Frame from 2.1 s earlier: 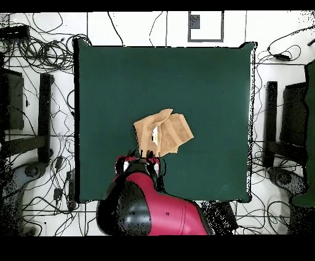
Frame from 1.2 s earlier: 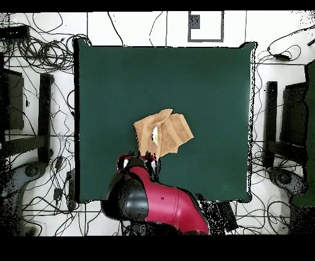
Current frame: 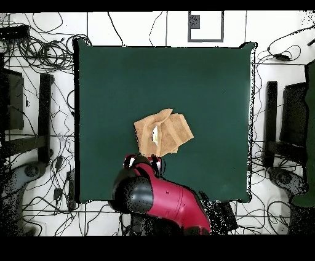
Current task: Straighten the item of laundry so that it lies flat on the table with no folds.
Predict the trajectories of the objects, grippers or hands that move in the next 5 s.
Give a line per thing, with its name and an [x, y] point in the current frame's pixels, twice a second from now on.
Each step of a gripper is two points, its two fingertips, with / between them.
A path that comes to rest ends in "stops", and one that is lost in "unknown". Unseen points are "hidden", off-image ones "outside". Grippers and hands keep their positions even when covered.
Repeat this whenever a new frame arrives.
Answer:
gripper: [143, 153]/[154, 155] [147, 151]/[158, 153] [152, 151]/[162, 154] [153, 149]/[164, 153] [154, 149]/[164, 153] [157, 146]/[167, 150] [158, 146]/[168, 150] [161, 146]/[170, 150] [158, 144]/[168, 148] [155, 143]/[165, 147] [153, 138]/[163, 142]

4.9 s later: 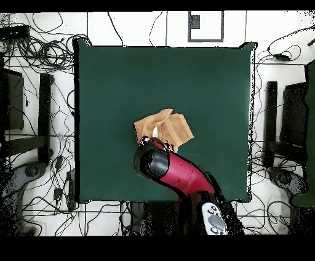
gripper: [153, 138]/[163, 142] [153, 138]/[162, 142] [155, 140]/[164, 143] [156, 137]/[165, 140] [155, 137]/[164, 140] [155, 137]/[164, 141] [155, 137]/[164, 140] [154, 142]/[163, 145] [154, 144]/[162, 147] stops

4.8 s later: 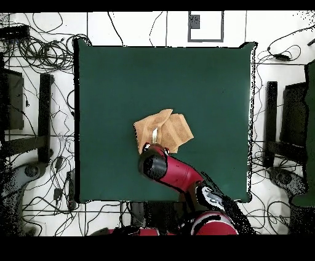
tan towel: [160, 135] [160, 135] [160, 135] [160, 135] [160, 135] [160, 135] [160, 135] [160, 135] [158, 136] [155, 137] [149, 138]
gripper: [154, 145]/[162, 147] [153, 145]/[162, 147] [153, 144]/[162, 146] [153, 144]/[161, 146] [152, 145]/[161, 146] [155, 146]/[155, 146] [155, 146]/[155, 146] [154, 146]/[154, 146] [146, 146]/[146, 146] [138, 143]/[138, 143] [127, 137]/[127, 137]

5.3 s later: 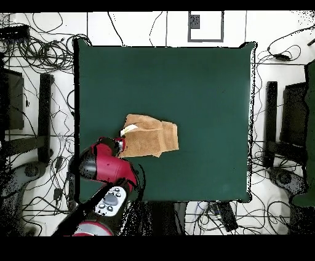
tan towel: [145, 138] [141, 138] [141, 137] [135, 134] [130, 131] [132, 129] [136, 126] stops
gripper: [123, 134]/[123, 134] [120, 131]/[120, 131] [121, 129]/[121, 129] [115, 126]/[115, 126] [108, 122]/[108, 122] [105, 115]/[114, 116] [118, 110]/[128, 111] [120, 112]/[129, 113] [119, 112]/[128, 113] [121, 113]/[121, 113] [120, 113]/[120, 113]

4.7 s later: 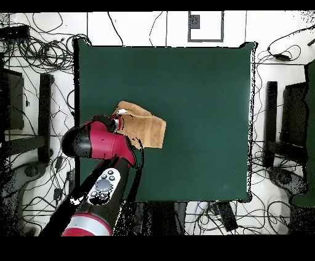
tan towel: [136, 127] [135, 126] [126, 126] [123, 124] [124, 123] [128, 121] [136, 120] [149, 122] [151, 122] [149, 123] [147, 124]
gripper: [119, 113]/[119, 113] [119, 114]/[119, 114] [104, 115]/[104, 115] [103, 112]/[103, 112] [105, 110]/[105, 110] [110, 109]/[110, 109] [140, 111]/[140, 111] [165, 116]/[165, 116] [161, 115]/[161, 115] [157, 118]/[157, 118] [145, 123]/[145, 123]

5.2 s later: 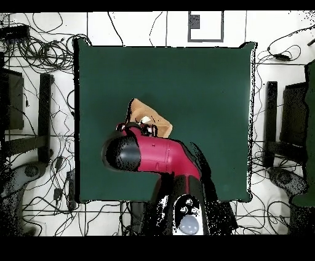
tan towel: [146, 125] [143, 127] [141, 126] [140, 125] [140, 124] [139, 123] [138, 121] [137, 120] [135, 120] [132, 120] [129, 118]
gripper: [141, 125]/[141, 125] [136, 130]/[136, 130] [136, 130]/[136, 130] [131, 131]/[131, 131] [135, 129]/[135, 129] [134, 122]/[134, 122] [127, 112]/[127, 112] [123, 107]/[123, 107] [118, 101]/[118, 101] [115, 98]/[115, 98] [110, 96]/[110, 96]

